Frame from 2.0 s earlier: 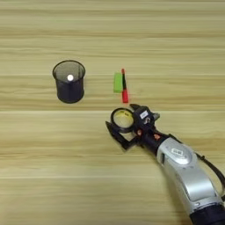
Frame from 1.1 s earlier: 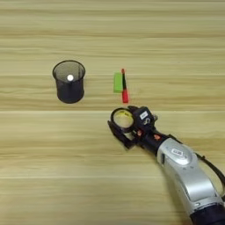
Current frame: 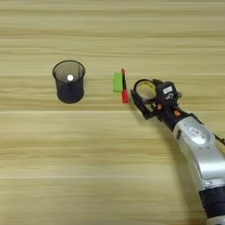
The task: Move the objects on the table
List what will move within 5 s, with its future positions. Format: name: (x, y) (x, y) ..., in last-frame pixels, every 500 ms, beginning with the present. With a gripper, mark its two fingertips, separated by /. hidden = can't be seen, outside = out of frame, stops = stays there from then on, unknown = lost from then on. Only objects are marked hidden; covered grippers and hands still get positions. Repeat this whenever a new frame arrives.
black tape roll with yellow core: (146, 91) (161, 88) (158, 91) stops
red and black marker: (124, 86) (124, 86) (124, 86) (124, 86) (124, 86) (124, 86) (124, 86) (124, 86) (124, 86) (122, 86) (119, 82)
green rectangular block: (118, 83) (118, 83) (118, 83) (118, 83) (118, 83) (118, 83) (118, 83) (118, 83) (118, 83) (115, 83) (109, 84)
black robot gripper: (131, 90)/(153, 80) (147, 84)/(169, 78) (144, 89)/(165, 82) (142, 80)/(167, 73) (112, 89)/(138, 75) (109, 101)/(133, 87) (109, 101)/(133, 88) (111, 98)/(132, 89) (114, 96)/(129, 90) (117, 95)/(127, 90) (122, 91)/(128, 88)

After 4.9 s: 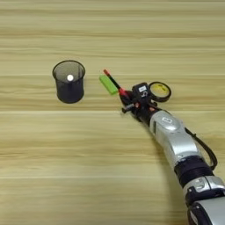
red and black marker: (117, 85) (130, 71) (161, 63) (176, 76) (175, 84) stops
black robot gripper: (120, 94)/(125, 91) (132, 81)/(138, 78) (161, 73)/(168, 71) (176, 86)/(184, 83) (174, 94)/(182, 91) (171, 92)/(186, 88) (168, 82)/(191, 78) (138, 77)/(165, 69) (114, 81)/(139, 66) (102, 86)/(125, 71) (103, 89)/(123, 75)

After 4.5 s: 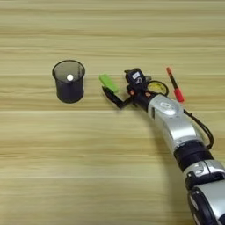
green rectangular block: (109, 84) (109, 84) (109, 84) (109, 84) (108, 84) (108, 83) (105, 78) (100, 69) (95, 60) (90, 58) (86, 62)
black robot gripper: (102, 86)/(125, 71) (103, 89)/(123, 75) (104, 91)/(121, 80) (105, 94)/(118, 84) (108, 91)/(117, 85) (108, 91)/(116, 85) (106, 86)/(114, 79) (102, 77)/(110, 70) (98, 69)/(105, 61) (94, 67)/(101, 58) (91, 70)/(97, 60)

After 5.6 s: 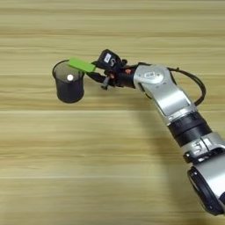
black tape roll with yellow core: (156, 91) (156, 91) (156, 91) (156, 91) (156, 91) (156, 91) (156, 91) (155, 91) (153, 90) (146, 91) (121, 99)
green rectangular block: (81, 65) (78, 72) (76, 78) stops
black robot gripper: (86, 73)/(92, 63) (85, 76)/(93, 58) (84, 77)/(94, 52) (98, 76)/(118, 50) (127, 63)/(155, 50) (135, 80)/(161, 72) (138, 88)/(162, 81) (137, 90)/(162, 84) (137, 91)/(162, 84) (135, 92)/(158, 86) (111, 102)/(132, 94)

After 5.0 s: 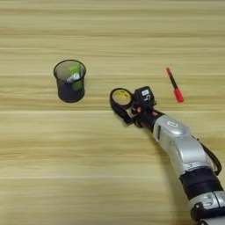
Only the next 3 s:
black robot gripper: (111, 102)/(132, 94) (108, 105)/(131, 94) (112, 94)/(138, 84) (150, 68)/(179, 64) (179, 67)/(206, 64) (181, 71)/(206, 69) (175, 73)/(200, 71)

